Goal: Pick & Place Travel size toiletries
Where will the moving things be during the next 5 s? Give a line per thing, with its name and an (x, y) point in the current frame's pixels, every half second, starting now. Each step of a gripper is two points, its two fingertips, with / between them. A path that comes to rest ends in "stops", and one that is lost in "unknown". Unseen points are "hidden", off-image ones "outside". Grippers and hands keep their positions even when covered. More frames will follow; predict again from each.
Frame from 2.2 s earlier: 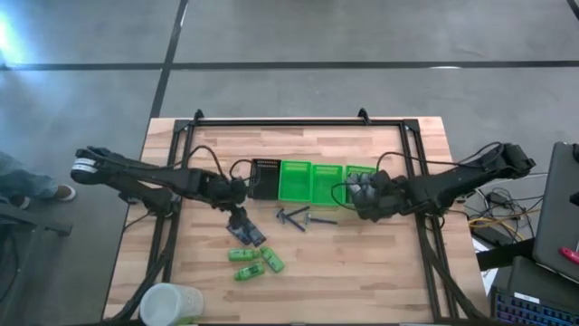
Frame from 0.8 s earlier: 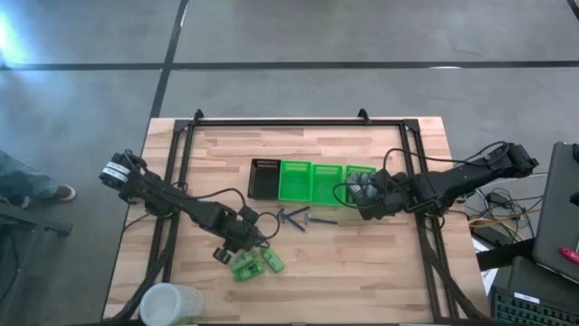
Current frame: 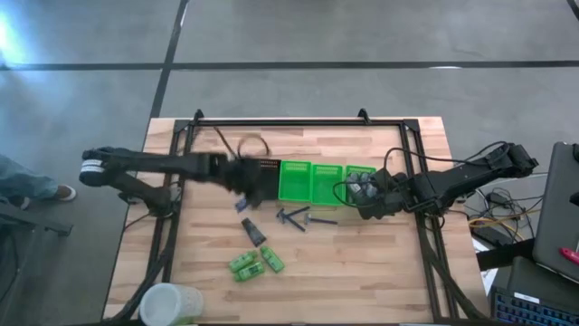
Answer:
dark gray toiletry tube: (245, 200) (259, 172) (263, 178) (266, 182) stops
robot's left gripper: (257, 187)/(262, 192) (263, 153)/(269, 153) (260, 160)/(268, 160) (255, 162)/(265, 165) (249, 213)/(243, 223) (252, 217)/(245, 228) (252, 218)/(242, 230) (250, 223)/(242, 233) (250, 219)/(246, 226) (245, 182)/(250, 186) (259, 181)/(265, 181)

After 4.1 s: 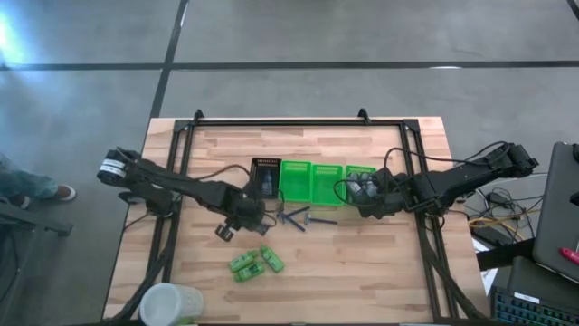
small green bottle: (242, 261) (242, 261) (242, 261) (242, 261) (242, 261) hidden (247, 259) (249, 258) (263, 223) (279, 188) (288, 186)
robot's left gripper: (249, 213)/(244, 220) (253, 181)/(259, 184) (258, 181)/(265, 182) (256, 181)/(267, 182) (240, 229)/(242, 241) (236, 250)/(241, 262) (236, 253)/(241, 267) (237, 255)/(241, 266) (248, 234)/(253, 243) (286, 185)/(293, 186) (287, 185)/(298, 185)

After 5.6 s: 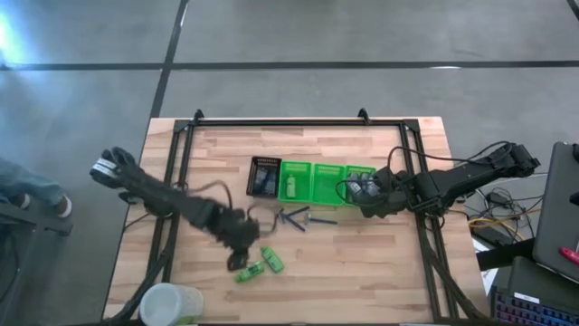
small green bottle: (250, 272) (250, 272) (250, 272) hidden (280, 195) (293, 189) (299, 186) (299, 187) (299, 187) (299, 187) hidden
small green bottle: (272, 259) (272, 259) (273, 259) (274, 258) (274, 258) (274, 258) (274, 258) (274, 258) (274, 258) (271, 256) (287, 209)
robot's left gripper: (248, 242)/(249, 256) (246, 260)/(249, 275) (247, 262)/(253, 280) (247, 260)/(252, 273) (268, 207)/(274, 213) (292, 177)/(301, 177) (263, 201)/(274, 211) (262, 241)/(277, 249) (271, 249)/(285, 258) (268, 249)/(277, 257) (285, 203)/(293, 208)

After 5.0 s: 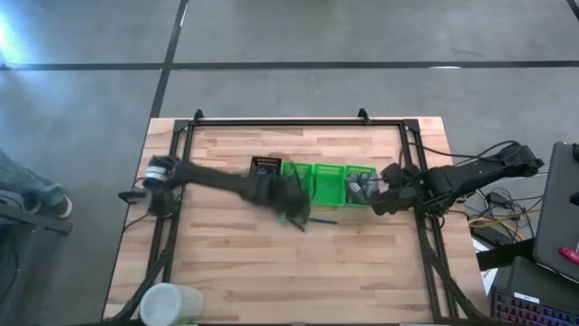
small green bottle: (287, 209) (294, 187) stops
blue disposable razor: (319, 220) (319, 220) (319, 220) (319, 220) (319, 220) (319, 220) (319, 220) (319, 220) (312, 214) (304, 206) (295, 198)
robot's left gripper: (285, 203)/(293, 208) (293, 171)/(304, 175) (282, 191)/(287, 206) (252, 199)/(258, 213) (245, 193)/(248, 207) (242, 193)/(245, 207) (243, 192)/(247, 206) (245, 188)/(249, 201) (251, 189)/(253, 205) (275, 182)/(273, 195) (293, 192)/(291, 201)
robot's right gripper: (370, 193)/(386, 180) (373, 186)/(390, 176) (364, 202)/(375, 185) (340, 245)/(342, 224) (324, 242)/(327, 221) (326, 231)/(328, 218) (329, 225)/(331, 217) (328, 225)/(329, 223) (323, 232)/(323, 231) (307, 211)/(308, 211) (298, 204)/(299, 205)

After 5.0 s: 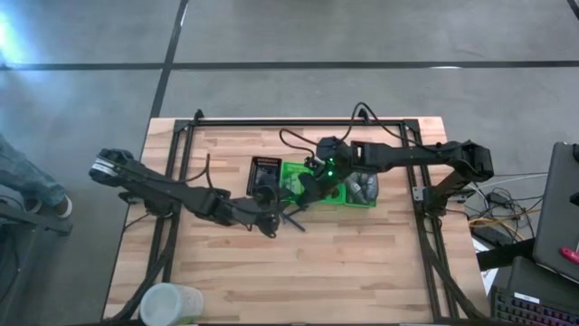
blue disposable razor: (295, 198) (295, 198) (294, 197) (293, 192) (291, 186) (299, 183) (314, 183) (329, 182) stops
robot's left gripper: (293, 192)/(291, 201) (294, 195)/(292, 199) (295, 190)/(292, 197) (297, 193)/(296, 195) (292, 196)/(291, 197) (312, 181)/(312, 183) (334, 174)/(335, 174) (328, 175)/(336, 175) (292, 193)/(289, 206) (297, 220)/(290, 231) (303, 226)/(298, 232)
robot's right gripper: (298, 204)/(299, 205) (298, 205)/(299, 206) (298, 205)/(299, 206) (296, 203)/(298, 204) (316, 184)/(325, 182) (358, 167)/(370, 167) (366, 167)/(376, 166) (367, 166)/(377, 165) (364, 171)/(374, 168) (355, 183)/(366, 178) (355, 183)/(365, 179)

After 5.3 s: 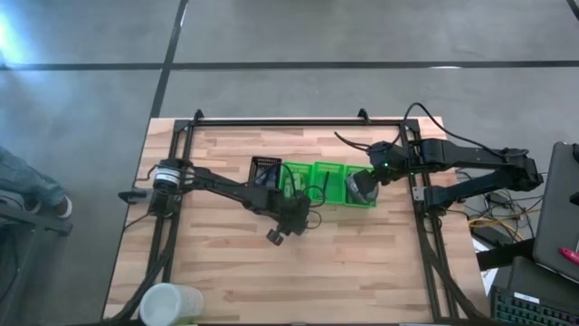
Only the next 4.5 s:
blue disposable razor: hidden hidden (291, 219) (307, 195) (323, 171) (326, 177) (329, 186) (330, 187) (330, 187) hidden
robot's left gripper: (302, 222)/(297, 228) (298, 218)/(294, 225) (295, 220)/(294, 222) (311, 205)/(311, 208) (330, 156)/(331, 156) (326, 174)/(328, 174) (325, 179)/(329, 187) (288, 209)/(294, 217) (282, 211)/(289, 222) (245, 216)/(250, 227)
robot's right gripper: (356, 183)/(366, 178) (355, 183)/(366, 178) (356, 183)/(366, 179) (356, 183)/(366, 178) (366, 169)/(376, 167) (365, 173)/(377, 170) (365, 175)/(377, 172) (365, 176)/(376, 172) (357, 198)/(365, 187) (325, 223)/(323, 209)

